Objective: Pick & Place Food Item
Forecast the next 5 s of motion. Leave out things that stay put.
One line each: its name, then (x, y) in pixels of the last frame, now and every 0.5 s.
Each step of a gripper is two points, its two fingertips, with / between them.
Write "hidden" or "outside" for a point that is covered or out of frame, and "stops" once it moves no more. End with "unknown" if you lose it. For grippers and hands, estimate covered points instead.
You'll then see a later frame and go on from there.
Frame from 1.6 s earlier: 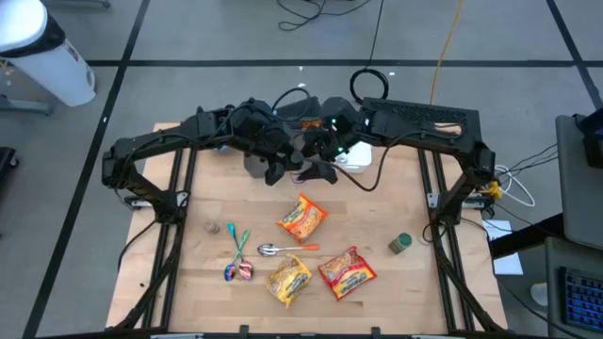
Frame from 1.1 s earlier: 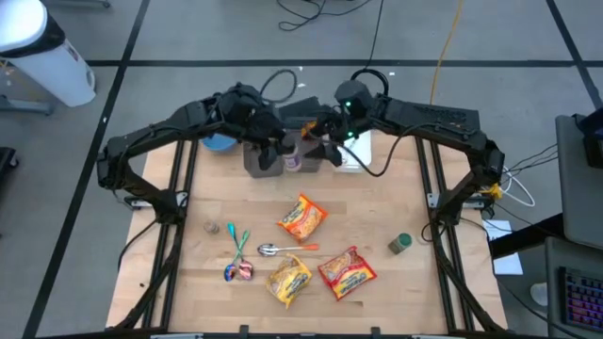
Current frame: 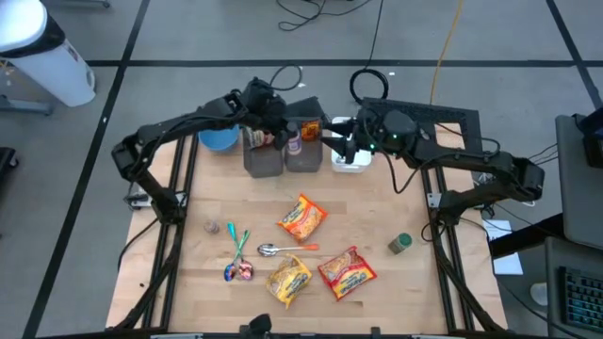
robot's left gripper: (291, 125)/(296, 134) (294, 119)/(300, 128) (294, 120)/(300, 129) (293, 123)/(299, 131) (294, 117)/(300, 126) (294, 120)/(301, 128) (293, 119)/(300, 127) (292, 118)/(300, 128) (293, 119)/(301, 128) (292, 111)/(303, 124) (293, 110)/(301, 122)

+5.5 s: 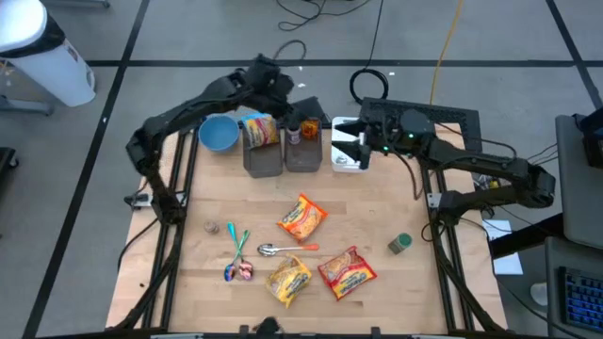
robot's left gripper: (301, 114)/(308, 119) (284, 133)/(291, 141) (278, 191)/(287, 198) (275, 205)/(280, 209) (271, 187)/(274, 193) (270, 177)/(273, 182) (274, 174)/(276, 178) stops
robot's right gripper: (331, 142)/(334, 128) (354, 170)/(355, 157) (348, 189)/(348, 180) (338, 210)/(340, 202) (328, 205)/(334, 205) (325, 210)/(333, 210) (316, 214)/(325, 213) (316, 217)/(323, 216) (318, 217)/(321, 217) (320, 217)/(320, 217) (314, 212)/(314, 212)

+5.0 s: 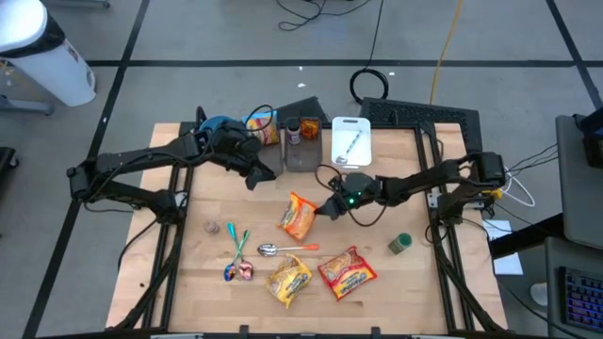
orange noodle packet: (299, 217) (299, 212) (299, 206) (300, 202) (300, 202) (301, 203) (302, 204) (303, 204) (302, 201) (301, 197) (290, 184)
robot's left gripper: (274, 174)/(276, 178) (278, 168)/(279, 174) (284, 166)/(283, 174) (294, 181)/(291, 189) (294, 180)/(291, 188) (294, 186)/(291, 194) (297, 185)/(295, 192) (300, 186)/(298, 192) (299, 190)/(298, 191) (294, 189)/(294, 189) (281, 184)/(281, 184)
robot's right gripper: (314, 212)/(314, 212) (307, 204)/(307, 204) (306, 200)/(306, 200) (307, 201)/(307, 201) (301, 197)/(301, 197) (299, 195)/(299, 195) (301, 196)/(301, 196) (302, 197)/(302, 197) (302, 197)/(302, 197) (302, 197)/(302, 195) (301, 184)/(301, 175)

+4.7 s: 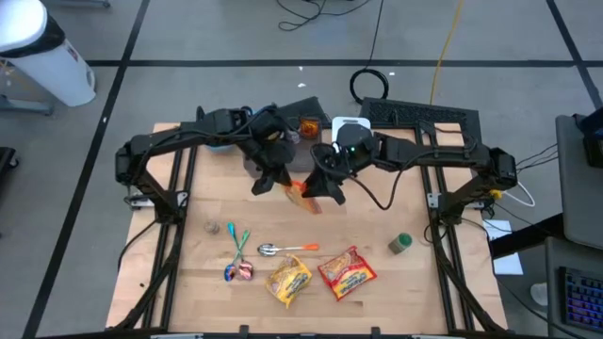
orange noodle packet: (301, 196) (284, 175) (270, 157) (265, 145) (264, 138) (269, 136) (273, 134) (270, 133) (264, 135) stops
robot's left gripper: (291, 185)/(291, 186) (276, 180)/(276, 180) (257, 143)/(257, 143) (249, 132)/(249, 132) (255, 135)/(255, 135) (266, 133)/(266, 133) (268, 130)/(268, 130) (255, 130)/(255, 130) (257, 134)/(257, 134) stops
robot's right gripper: (302, 195)/(301, 188) (300, 177)/(301, 167) (301, 162)/(303, 153) (302, 159)/(306, 151) (307, 155)/(311, 150) (309, 150)/(312, 146) (306, 161)/(308, 158) stops

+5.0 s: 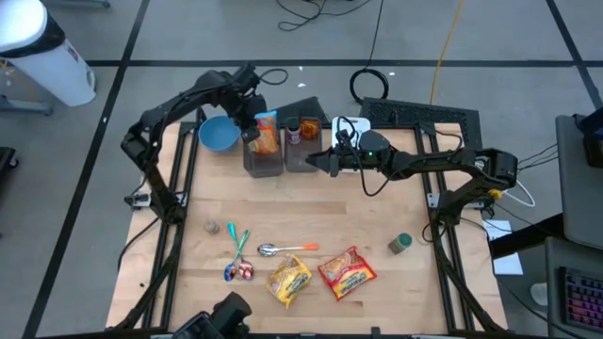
robot's left gripper: (257, 134)/(257, 134) (260, 136)/(260, 136) (260, 134)/(260, 134) (258, 131)/(258, 132) (257, 129)/(260, 135) (256, 112)/(261, 121) (261, 81)/(266, 90) (265, 76)/(270, 82) (259, 95)/(260, 103) (256, 116)/(256, 124) (248, 134)/(249, 140)
robot's right gripper: (306, 160)/(308, 157) (306, 160)/(308, 157) (306, 160)/(308, 157) (306, 160)/(308, 157) (306, 160)/(308, 157) (306, 161)/(309, 158) (306, 161)/(309, 157) (307, 152)/(311, 149) (307, 153)/(311, 149) (307, 152)/(311, 150) (309, 143)/(313, 141)

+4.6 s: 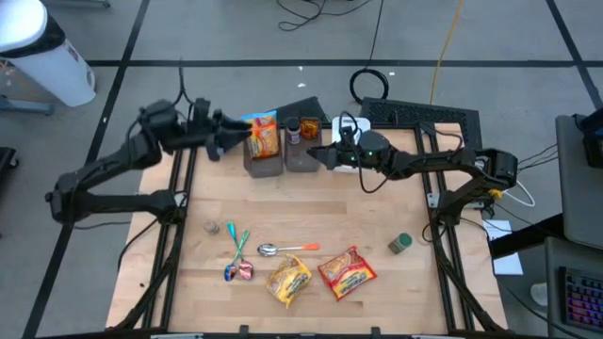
robot's left gripper: (253, 125)/(253, 131) (250, 134)/(251, 141) (264, 139)/(266, 144) (270, 145)/(271, 150) (257, 156)/(256, 164) (236, 179)/(235, 189) (223, 202)/(219, 215) (232, 215)/(227, 227) (243, 239)/(235, 251) (252, 258)/(243, 268) (249, 278)/(240, 289)
robot's right gripper: (307, 150)/(311, 148) (310, 142)/(314, 139) (307, 150)/(311, 148) (303, 159)/(305, 154) (297, 163)/(297, 157) (294, 186)/(295, 175) (291, 192)/(295, 181) (291, 184)/(297, 175) (317, 165)/(323, 158) (332, 172)/(336, 166) (331, 173)/(335, 167)

